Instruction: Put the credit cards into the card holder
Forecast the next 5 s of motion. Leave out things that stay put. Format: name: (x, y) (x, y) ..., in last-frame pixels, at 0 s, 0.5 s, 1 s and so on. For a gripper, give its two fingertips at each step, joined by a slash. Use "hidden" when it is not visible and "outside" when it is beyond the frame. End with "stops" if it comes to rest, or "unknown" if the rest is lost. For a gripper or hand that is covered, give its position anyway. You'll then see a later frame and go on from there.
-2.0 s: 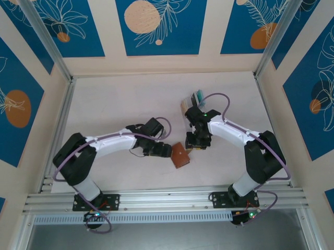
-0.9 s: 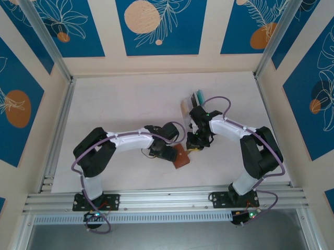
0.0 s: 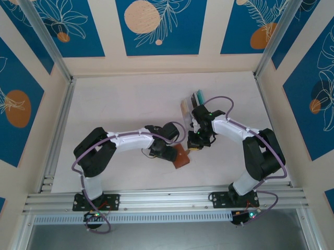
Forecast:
robot's right gripper: (190, 148)/(191, 148) (185, 149)/(185, 149) (181, 153)/(181, 153) (180, 154)/(180, 154) (179, 156)/(180, 156) (179, 157)/(179, 157) (181, 151)/(184, 151) (177, 154)/(185, 153) (184, 153)/(186, 153) (189, 153)/(191, 153) (188, 153)/(188, 153)

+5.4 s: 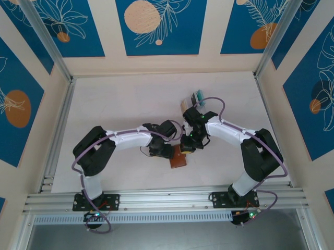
robot's left gripper: (160, 156)/(170, 158) (160, 156)/(170, 158) (160, 156)/(171, 158) (160, 156)/(171, 158) (160, 156)/(171, 158) (160, 156)/(171, 158) (161, 154)/(172, 156) (147, 139)/(159, 139) (131, 134)/(145, 133) (124, 134)/(139, 132) (124, 133)/(140, 131)
robot's right gripper: (183, 152)/(183, 152) (179, 154)/(179, 154) (178, 155)/(179, 155) (178, 157)/(178, 157) (179, 157)/(179, 157) (178, 157)/(178, 157) (178, 157)/(179, 157) (177, 157)/(179, 158) (171, 153)/(179, 155) (167, 147)/(177, 148) (167, 148)/(178, 148)

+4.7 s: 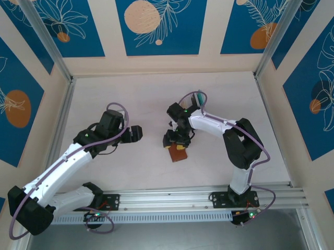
robot's left gripper: (123, 133)/(139, 132) (124, 131)/(140, 129) (127, 131)/(143, 129) (129, 131)/(145, 129) (130, 131)/(146, 129) (130, 132)/(146, 130) (130, 133)/(146, 131) (130, 133)/(146, 131) (131, 135)/(147, 133) (130, 135)/(147, 133) (122, 132)/(140, 131)
robot's right gripper: (167, 147)/(177, 148) (165, 145)/(177, 145) (171, 147)/(178, 147) (175, 149)/(180, 149) (177, 145)/(182, 146) (180, 148)/(182, 148) (179, 147)/(181, 147) (179, 148)/(181, 148) (179, 148)/(181, 148) (178, 149)/(180, 149) (176, 148)/(181, 148)

